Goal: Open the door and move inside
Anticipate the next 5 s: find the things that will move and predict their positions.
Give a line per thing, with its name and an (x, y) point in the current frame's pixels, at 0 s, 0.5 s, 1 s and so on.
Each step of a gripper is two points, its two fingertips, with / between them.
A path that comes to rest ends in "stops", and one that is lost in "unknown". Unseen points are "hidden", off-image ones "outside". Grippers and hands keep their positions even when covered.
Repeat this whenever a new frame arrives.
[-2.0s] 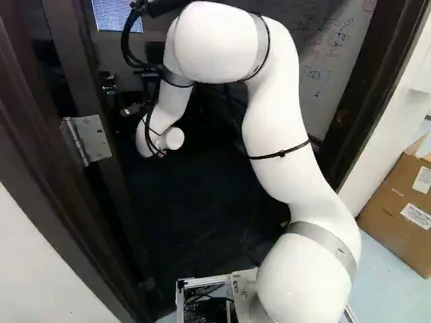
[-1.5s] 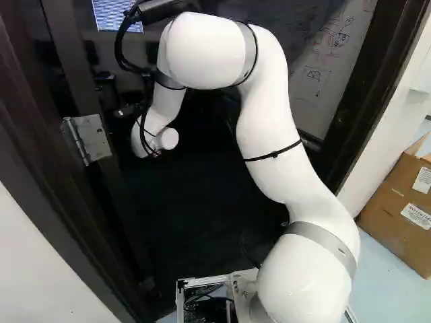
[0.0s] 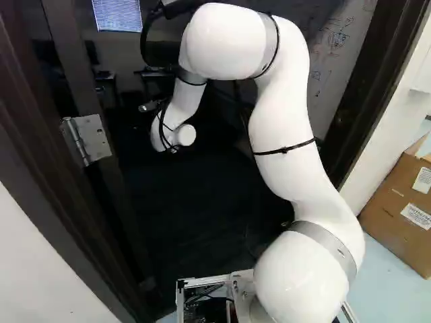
robot's right gripper: (135, 127)/(158, 119) (146, 126)/(170, 119) (158, 125)/(181, 119) (168, 125)/(191, 119) (177, 125)/(201, 120) (188, 126)/(212, 122) (199, 127)/(223, 124) (210, 129)/(235, 127) (218, 132)/(245, 131) (224, 134)/(252, 134) (225, 134)/(252, 134)

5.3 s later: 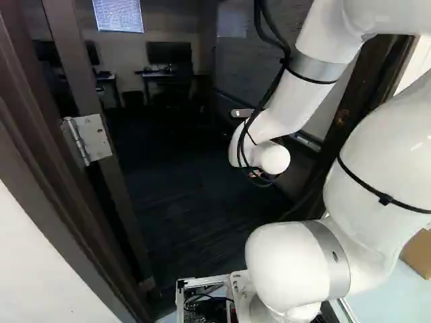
dark brown door: (96, 138) (99, 139) (104, 140) (101, 142) (98, 144) (92, 148) (81, 155) (72, 163) (66, 170) (60, 177) (53, 190)

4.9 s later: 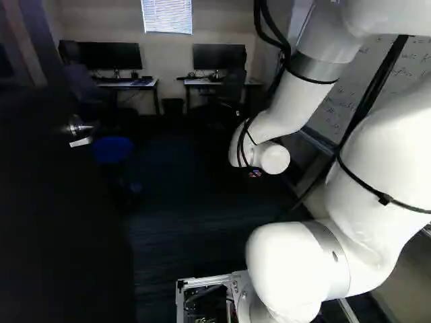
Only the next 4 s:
dark brown door: (54, 185) (47, 207) (41, 244) (31, 282) (23, 296) (16, 305) (13, 308) stops

